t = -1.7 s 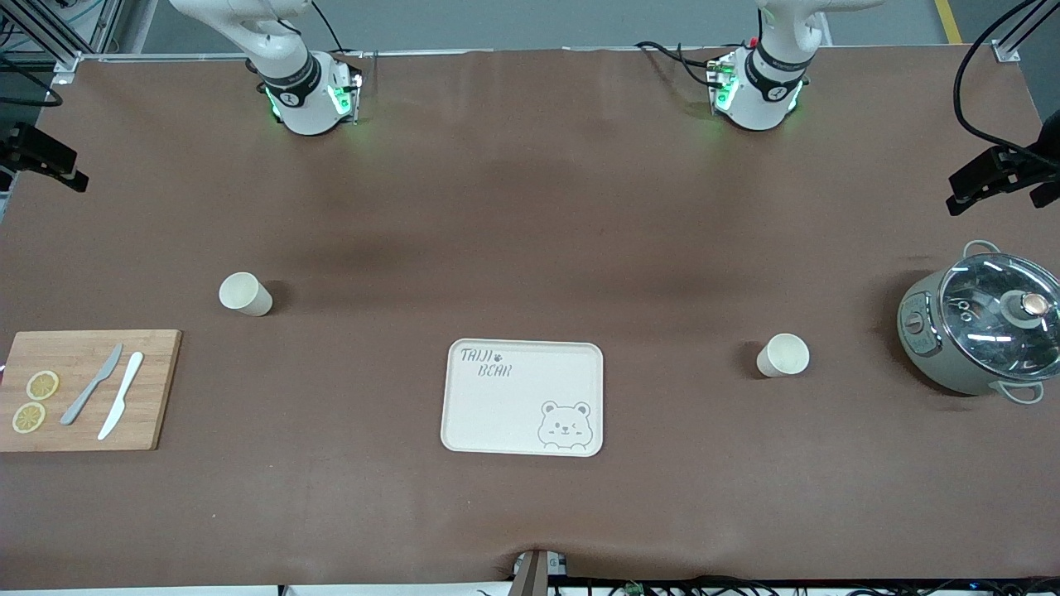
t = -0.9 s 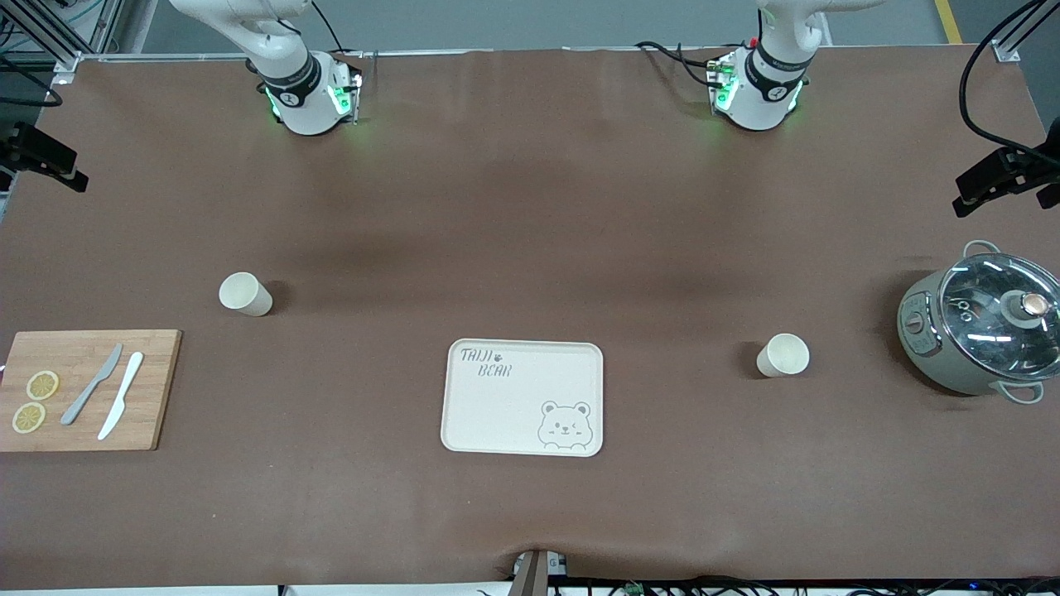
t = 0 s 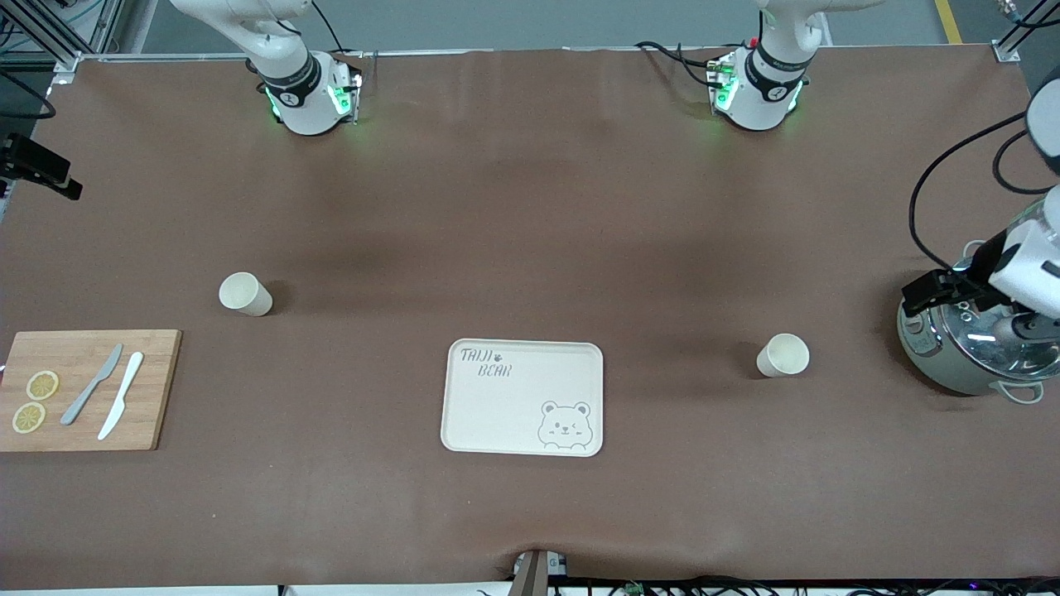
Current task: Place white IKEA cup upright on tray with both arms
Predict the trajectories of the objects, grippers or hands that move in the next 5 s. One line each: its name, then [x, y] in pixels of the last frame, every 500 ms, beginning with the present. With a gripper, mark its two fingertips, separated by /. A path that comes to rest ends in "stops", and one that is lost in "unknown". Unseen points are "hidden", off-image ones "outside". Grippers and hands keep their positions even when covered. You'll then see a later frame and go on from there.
white cup: [783, 356] [783, 356] [783, 356] [783, 356] [783, 356] [782, 360] [779, 368] [752, 370] [697, 358] [636, 355] [594, 364]
robot's left gripper: [910, 311]/[975, 305] [884, 332]/[944, 327] [852, 334]/[907, 330] [812, 346]/[862, 344] [791, 357]/[837, 355] [787, 358]/[814, 357] [796, 370]/[797, 370] [771, 372]/[773, 372] [716, 359]/[717, 359] [642, 345]/[643, 344] [603, 358]/[604, 358]
robot's right gripper: [7, 192]/[77, 194] [14, 202]/[83, 204] [25, 220]/[93, 222] [44, 242]/[108, 245] [70, 260]/[128, 264] [93, 269]/[146, 274] [127, 300]/[173, 307] [160, 294]/[202, 302] [185, 289]/[224, 297] [206, 293]/[224, 297] [221, 291]/[224, 292]

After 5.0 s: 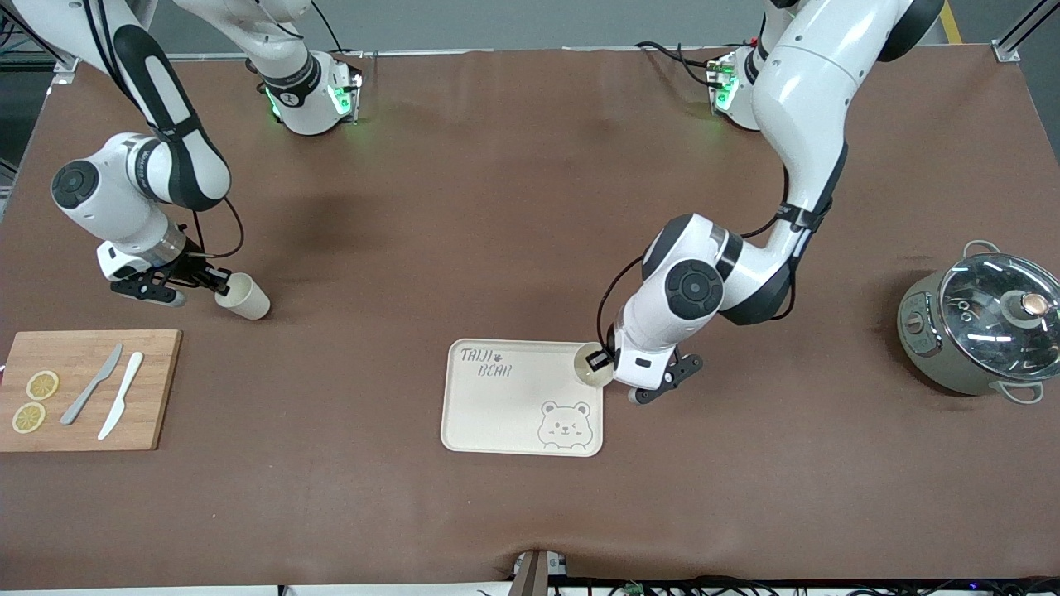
white cup: [242, 296] [241, 294] [240, 291] [245, 295] [287, 322] [349, 347] [419, 361] [461, 369] [467, 368] stops
robot's left gripper: [605, 358]/[606, 358] [593, 362]/[594, 361] [591, 372]/[604, 364] [640, 386]/[684, 361] [766, 360]/[822, 340] [832, 352]/[891, 333] [894, 324]/[958, 306] [936, 304]/[1005, 289] [969, 282]/[1043, 269] [964, 265]/[1038, 251] [963, 253]/[1037, 239]
robot's right gripper: [220, 291]/[225, 292] [222, 293]/[224, 293] [220, 288]/[221, 288] [221, 286]/[222, 286] [269, 306]/[270, 307] [336, 334]/[336, 336] [410, 347]/[410, 349] [458, 352]/[458, 353] [461, 352]/[462, 355] [458, 341]/[468, 364] [440, 309]/[461, 352]

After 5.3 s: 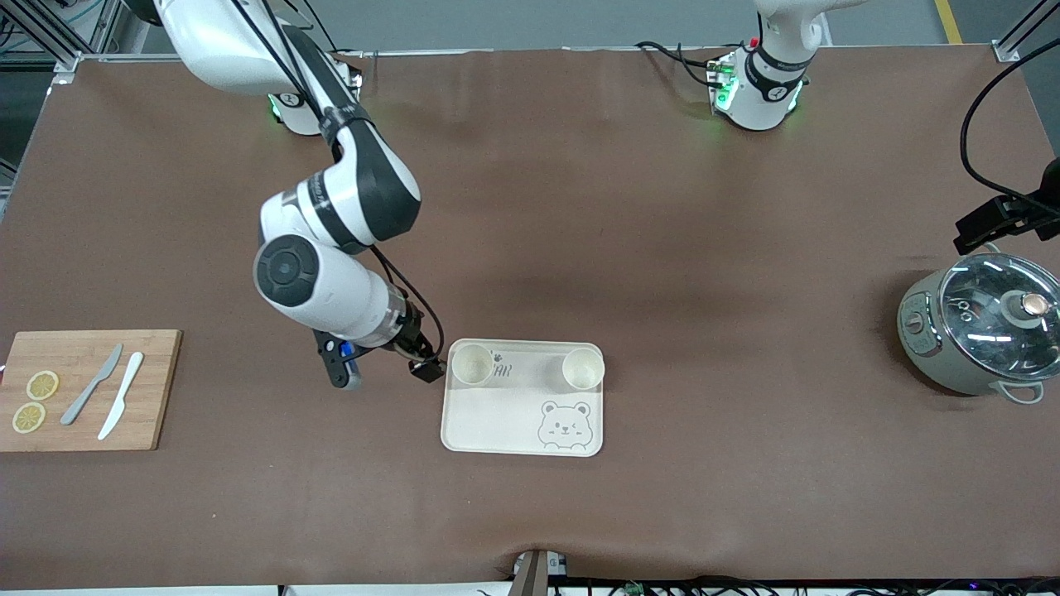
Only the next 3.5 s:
robot's left gripper: [961, 248]/[1036, 235] [959, 245]/[1033, 232] [951, 241]/[1023, 229] [951, 232]/[1024, 220] stops
robot's right gripper: [421, 318]/[442, 364] [349, 318]/[363, 373] [218, 263]/[248, 308] [91, 239]/[142, 257] [54, 184]/[119, 186] [69, 186]/[134, 186] [59, 190]/[128, 190] [61, 194]/[131, 192]

